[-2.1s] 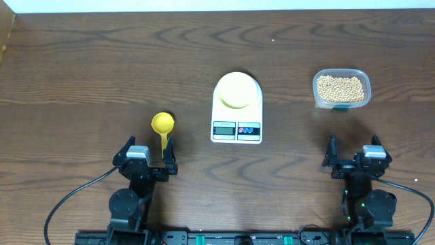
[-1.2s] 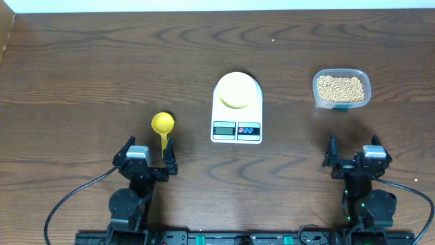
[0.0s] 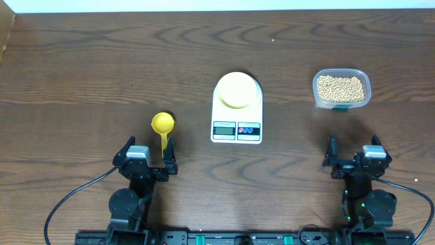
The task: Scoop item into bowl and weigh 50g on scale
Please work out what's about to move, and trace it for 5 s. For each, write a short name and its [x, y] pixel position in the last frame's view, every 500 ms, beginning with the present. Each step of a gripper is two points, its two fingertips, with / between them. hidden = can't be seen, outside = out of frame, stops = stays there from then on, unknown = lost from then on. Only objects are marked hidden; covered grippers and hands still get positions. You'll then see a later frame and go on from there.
robot's left gripper: [135, 137]/[170, 139] [135, 137]/[170, 139] [135, 137]/[170, 139] [135, 137]/[170, 139] [135, 137]/[170, 139] [135, 137]/[170, 139] [135, 137]/[169, 139] [133, 137]/[168, 139] [127, 131]/[164, 132] [127, 120]/[164, 121] [113, 115]/[152, 112]

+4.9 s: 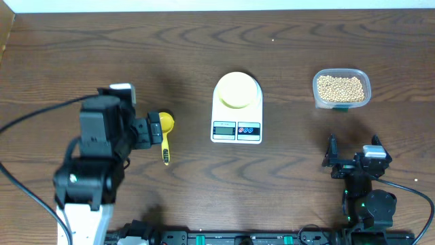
robot's left gripper: [117, 116]/[156, 115] [117, 111]/[154, 106] [130, 118]/[163, 115] [137, 123]/[167, 119] [138, 120]/[168, 117] [139, 126]/[168, 124] [139, 128]/[169, 127] [139, 128]/[169, 127] [140, 124]/[169, 123] [146, 124]/[162, 123] [153, 124]/[155, 124]

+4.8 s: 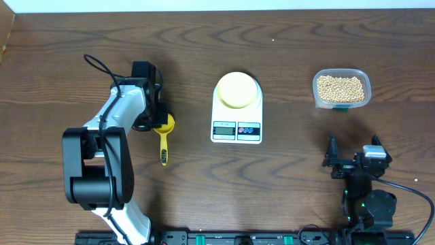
yellow measuring scoop: [164, 131] [164, 130] [163, 129] [161, 114] [158, 90] [154, 56] [152, 35] [151, 29] stops
robot's left gripper: [152, 124]/[156, 124] [153, 124]/[155, 124] [153, 124]/[155, 124] [148, 106]/[149, 106] [145, 84]/[146, 84] [140, 48]/[141, 48] [138, 35]/[139, 34] stops
robot's right gripper: [332, 135]/[371, 137] [332, 135]/[371, 137] [332, 135]/[371, 137] [332, 135]/[371, 137] [332, 135]/[371, 137] [332, 135]/[371, 137] [332, 135]/[371, 137] [332, 135]/[371, 137] [332, 135]/[372, 137] [337, 131]/[376, 135] [366, 124]/[408, 134]

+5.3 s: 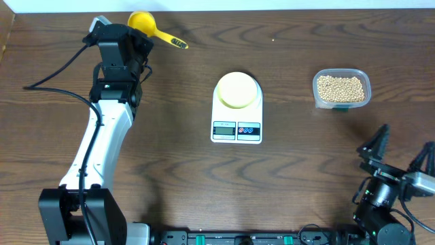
yellow measuring scoop: [150, 28] [149, 23] [149, 22] [149, 23] [149, 23] [161, 22] [169, 17] [172, 14] [179, 15] [190, 17] [197, 19]
robot's left gripper: [137, 32]/[138, 31] [136, 27]/[137, 26] [136, 27]/[137, 26] [136, 28]/[137, 26] [136, 27]/[137, 26] [146, 27]/[147, 26] [159, 23]/[160, 22] [162, 23]/[161, 22] [170, 25]/[170, 23] [176, 26]/[176, 24] [189, 28]/[189, 27]
robot's right gripper: [387, 125]/[429, 141] [413, 115]/outside [399, 38]/outside [370, 6]/[394, 12] [319, 22]/[327, 18] [281, 32]/[286, 23] [271, 28]/[279, 20] [258, 23]/[270, 15] [233, 30]/[244, 18] [224, 33]/[234, 20] [222, 31]/[230, 19]

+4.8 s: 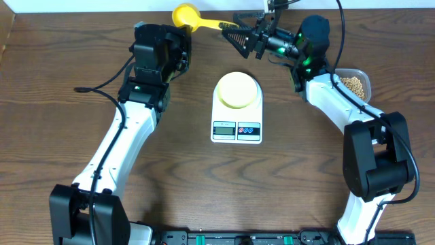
yellow measuring scoop: [196, 19] [199, 19] [201, 19] [203, 18] [203, 18] [204, 18] [205, 18] [221, 11] [247, 3] [265, 10] [306, 6]
robot's left gripper: [188, 28]/[188, 26] [189, 28]/[189, 27] [193, 28]/[193, 27] [195, 27]/[195, 26] [196, 27]/[196, 26] [196, 30]/[196, 23] [196, 39]/[195, 13] [196, 39]/[195, 13] [196, 44]/[196, 17] [194, 43]/[195, 17] [191, 43]/[196, 18]
robot's right gripper: [224, 31]/[234, 18] [221, 29]/[226, 20] [222, 28]/[226, 20] [223, 25]/[225, 20] [224, 22]/[224, 22] [224, 22]/[224, 22] [225, 22]/[225, 22] [241, 13]/[241, 13] [267, 5]/[267, 5] [282, 9]/[282, 9] [316, 9]/[316, 9]

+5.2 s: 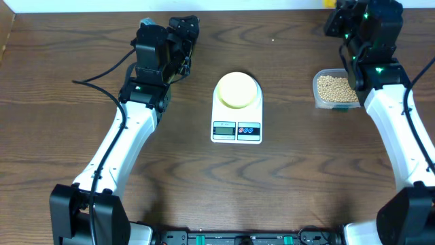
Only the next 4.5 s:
yellow measuring scoop: [333, 0] [349, 1] hidden hidden hidden hidden hidden hidden hidden hidden
robot's left gripper: [189, 42]/[196, 18] [184, 41]/[201, 24] [181, 40]/[204, 31] [181, 40]/[205, 34] [186, 46]/[211, 46] [208, 55]/[234, 65] [223, 74]/[248, 88] [220, 103]/[245, 115] [223, 116]/[248, 128] [224, 121]/[250, 130]
robot's right gripper: outside outside outside outside outside [356, 2]/[356, 2] [357, 3]/[357, 3] [356, 7]/[356, 7] [353, 19]/[353, 19] [351, 25]/[351, 25]

